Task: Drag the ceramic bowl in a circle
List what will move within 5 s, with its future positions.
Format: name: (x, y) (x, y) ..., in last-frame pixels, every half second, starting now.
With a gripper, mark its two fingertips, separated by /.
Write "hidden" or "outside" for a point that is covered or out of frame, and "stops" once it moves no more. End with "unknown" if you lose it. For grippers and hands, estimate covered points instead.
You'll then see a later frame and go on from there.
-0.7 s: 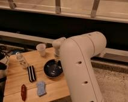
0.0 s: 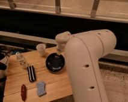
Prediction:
black ceramic bowl: (55, 63) (57, 65) (58, 67) (56, 68) (55, 68) (53, 69) (51, 69) (50, 69) (51, 68) (54, 65) (57, 63)
robot's right gripper: (58, 56)/(59, 53) (62, 57)/(64, 54) (62, 61)/(64, 58) (59, 64)/(60, 61) (53, 64)/(54, 62) (52, 62)/(53, 59) (52, 63)/(53, 60) (51, 62)/(52, 59) (52, 62)/(53, 59) (55, 58)/(56, 56) (60, 55)/(61, 53)

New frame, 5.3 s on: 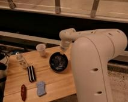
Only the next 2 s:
black ceramic bowl: (59, 62) (53, 62) (54, 63) (54, 64) (55, 63)
robot's right gripper: (61, 56)/(62, 52) (55, 55)/(57, 52) (55, 57)/(58, 52) (55, 58)/(57, 52) (53, 57)/(55, 51)

